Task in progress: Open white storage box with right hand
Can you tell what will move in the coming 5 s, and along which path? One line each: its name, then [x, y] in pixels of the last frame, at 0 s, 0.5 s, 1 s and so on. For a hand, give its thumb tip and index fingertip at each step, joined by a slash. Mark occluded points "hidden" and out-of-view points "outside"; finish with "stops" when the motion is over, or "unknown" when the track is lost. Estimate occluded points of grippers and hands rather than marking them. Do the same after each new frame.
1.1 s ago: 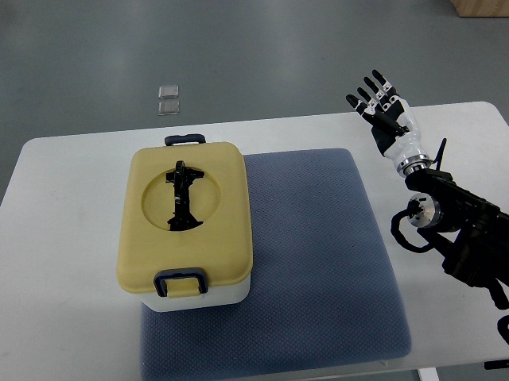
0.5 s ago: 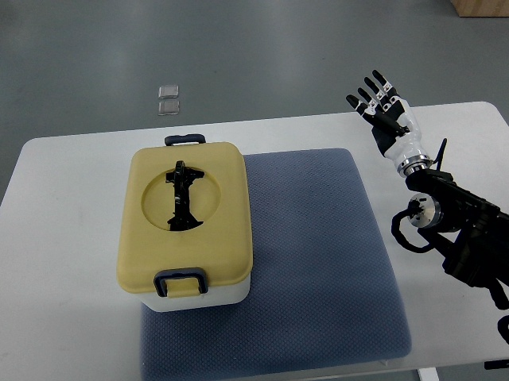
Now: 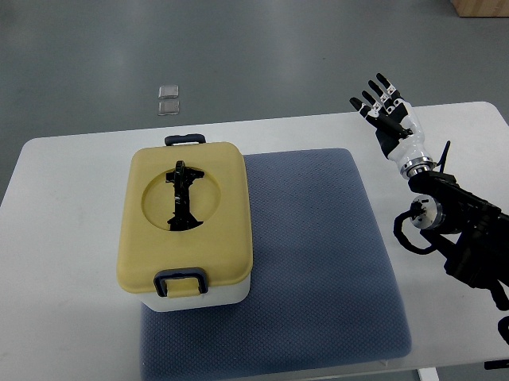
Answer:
yellow box lid with black handle: [185, 216] [185, 216] [185, 216] [185, 216] [185, 216] [185, 216] [185, 216] [185, 216] [186, 216] [187, 215] [215, 177]
white and black robot hand: [407, 133]/[379, 75] [403, 109]/[369, 49] [399, 86]/[360, 23] [337, 115]/[282, 69] [261, 158]/[188, 133] [200, 192]/[117, 186] [198, 194]/[138, 193] [197, 195]/[160, 200] [194, 196]/[163, 206] [195, 197]/[171, 210] [226, 157]/[201, 166]

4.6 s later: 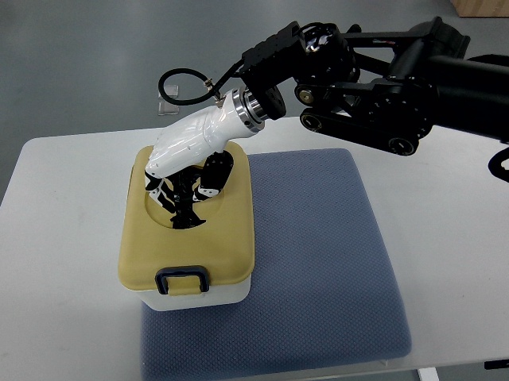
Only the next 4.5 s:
yellow box lid with black handle: [187, 214] [221, 168] [256, 123] [321, 134] [320, 171] [316, 198] stops
white and black robot hand: [196, 198]/[173, 210] [233, 147]/[208, 155] [270, 97]/[244, 100] [336, 115]/[313, 112] [335, 156]/[313, 152] [328, 188]/[304, 175] [321, 190]/[285, 136] [332, 125]/[317, 57] [420, 109]/[384, 48] [419, 120]/[391, 60]

